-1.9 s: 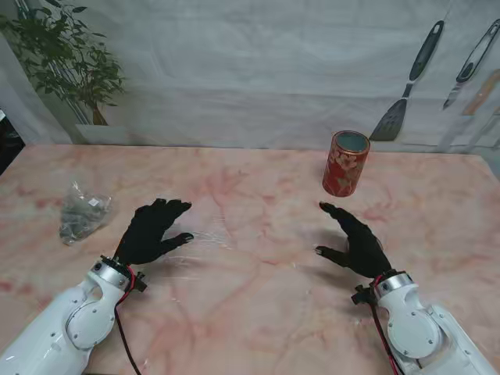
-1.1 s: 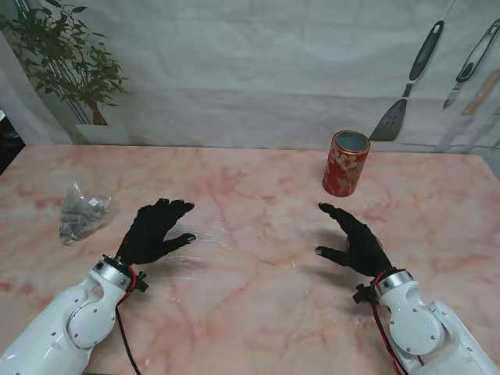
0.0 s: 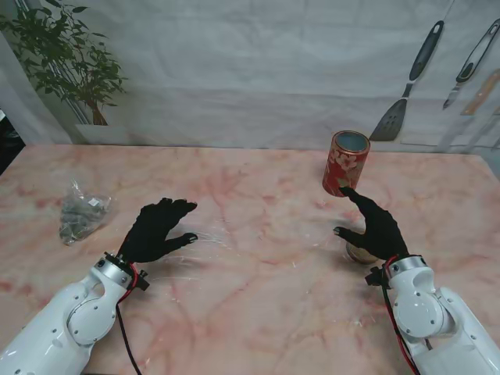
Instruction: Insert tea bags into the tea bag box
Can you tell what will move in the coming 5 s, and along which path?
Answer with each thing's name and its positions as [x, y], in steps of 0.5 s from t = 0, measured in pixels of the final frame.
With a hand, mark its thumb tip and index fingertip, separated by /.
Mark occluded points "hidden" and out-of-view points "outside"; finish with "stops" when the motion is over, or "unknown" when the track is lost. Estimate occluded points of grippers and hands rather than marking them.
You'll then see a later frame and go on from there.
red floral tea tin: [345, 164] [345, 164] [345, 164] [345, 164] [345, 164] [345, 164] [346, 161] [344, 158] [339, 155] [320, 159] [297, 165]
right hand: [334, 230]/[341, 189] [347, 208]/[355, 168] [356, 191]/[365, 152] [360, 181]/[364, 144] [357, 173]/[353, 142] [360, 171]/[353, 147] [360, 167]/[357, 149] [359, 163]/[358, 149] [357, 161]/[355, 147] [341, 164]/[338, 150] [320, 169]/[316, 156]

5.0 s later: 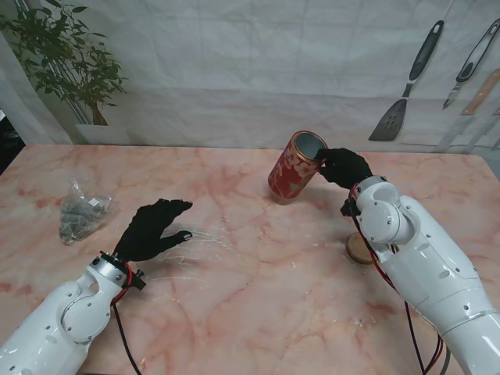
red floral tea tin: [297, 165] [281, 170] [271, 176] [269, 180] [269, 182] stops
left hand: [191, 235]/[192, 204] [191, 236]/[192, 205] [191, 236]/[191, 205] [189, 236]/[189, 205] [189, 236]/[189, 205] [188, 237]/[188, 206] [189, 237]/[189, 206] [190, 237]/[190, 206] [191, 236]/[192, 203] [191, 233]/[189, 198] [173, 219]/[166, 185]
right hand: [320, 169]/[316, 156] [304, 172]/[300, 160] [293, 175]/[289, 162] [291, 177]/[285, 164] [287, 179]/[278, 160] [281, 180]/[270, 154] [293, 175]/[286, 143] [307, 186]/[304, 147] [310, 213]/[311, 170] [311, 227]/[313, 184] [313, 232]/[316, 190]

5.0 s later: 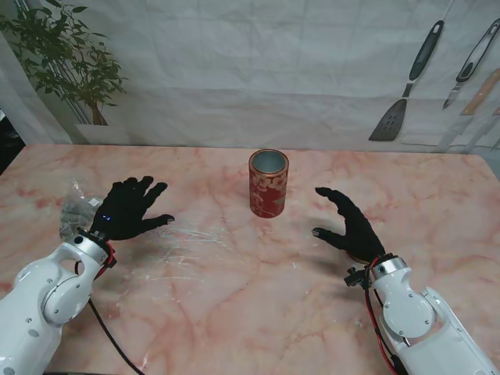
clear plastic bag of tea bags: [82, 214] [82, 214] [83, 214] [83, 214] [87, 214] [90, 214] [93, 213] [95, 216] [103, 216] [109, 218] [126, 219]
tea bag with string and tag: [91, 210] hidden hidden [92, 210] [95, 210] [99, 209] [102, 209] [106, 212] [114, 214] [120, 215] [136, 215]
left hand: [173, 219]/[166, 185] [145, 206]/[129, 175] [127, 199]/[108, 174] [110, 191]/[87, 172] [100, 193]/[82, 178] [93, 199]/[88, 185] [91, 200]/[92, 187] [97, 199]/[95, 183] [103, 198]/[101, 187] [109, 198]/[104, 189] [117, 195]/[114, 188]

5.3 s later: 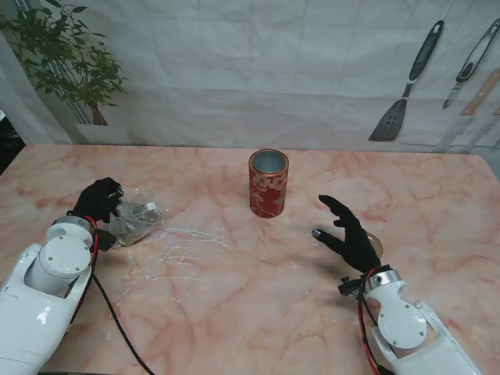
clear plastic bag of tea bags: [135, 220] [147, 222] [181, 219] [203, 218] [227, 226] [238, 228] [239, 230] [244, 241] [246, 239] [250, 244] [250, 242]
tea bag with string and tag: [145, 214] [158, 219] [191, 216] [213, 215] [236, 224] [248, 226] [248, 227] [251, 233] [253, 233] [256, 237] [257, 237]
left hand: [122, 193]/[120, 187] [140, 191]/[139, 185] [173, 185]/[173, 177] [196, 183]/[197, 175] [220, 191]/[220, 183] [233, 193]/[235, 185] [242, 196]/[243, 187] [253, 208]/[256, 199] [258, 209]/[261, 200] [263, 211]/[266, 203] [267, 211]/[271, 203]
right hand: [313, 233]/[320, 197] [307, 234]/[307, 201] [298, 219]/[286, 190] [279, 216]/[264, 198] [267, 219]/[253, 208] [265, 219]/[254, 213] [263, 225]/[254, 221] [262, 227]/[254, 217] [262, 227]/[259, 215] [264, 228]/[261, 220] [263, 231]/[260, 225]

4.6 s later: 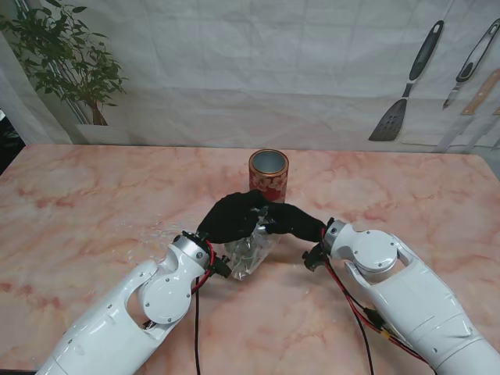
clear plastic bag of tea bags: [251, 245] [250, 241] [249, 239] [252, 237] [254, 231] [258, 223] [259, 218] [246, 219] [229, 220] [212, 222] [207, 226]
tea bag with string and tag: [257, 238] [257, 237] [257, 236] [260, 233] [264, 224] [267, 215] [267, 210] [270, 201] [274, 192] [277, 182] [271, 162]
left hand: [264, 212]/[268, 203] [268, 211]/[272, 203] [271, 212]/[275, 204] [264, 209]/[267, 200] [248, 198]/[251, 189] [243, 195]/[247, 187] [239, 195]/[243, 186] [231, 192]/[234, 184] [222, 189]/[224, 181] [214, 187]/[214, 179] [207, 189]/[207, 180]
right hand: [264, 228]/[261, 222] [263, 233]/[260, 226] [263, 233]/[259, 227] [263, 226]/[261, 222] [267, 220]/[268, 215] [272, 210]/[275, 203] [275, 205]/[274, 195] [277, 198]/[276, 187] [280, 191]/[279, 178] [283, 184]/[281, 170] [276, 161]/[279, 148]

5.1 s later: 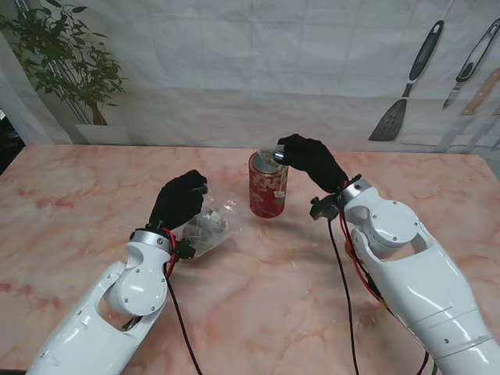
clear plastic bag of tea bags: [206, 227] [211, 230] [214, 230] [212, 231] [212, 231] [212, 231] [211, 231] [210, 227] [213, 224] [220, 223] [220, 225]
tea bag with string and tag: [270, 158] [269, 136] [266, 123] [269, 136] [272, 148] hidden hidden hidden hidden hidden hidden
left hand: [205, 189]/[205, 180] [206, 191]/[207, 183] [208, 192]/[208, 184] [205, 191]/[205, 184] [205, 192]/[205, 184] [205, 192]/[205, 184] [204, 190]/[204, 182] [204, 188]/[204, 180] [207, 185]/[207, 176] [212, 184]/[213, 176] [220, 186]/[220, 177]
right hand: [275, 156]/[278, 144] [272, 134]/[278, 124] [270, 122]/[277, 116] [272, 136]/[276, 134] [274, 146]/[278, 148] [270, 143]/[276, 152] [271, 140]/[277, 148] [272, 146]/[277, 153] [265, 171]/[268, 170] [251, 192]/[254, 191] [244, 205]/[244, 209]

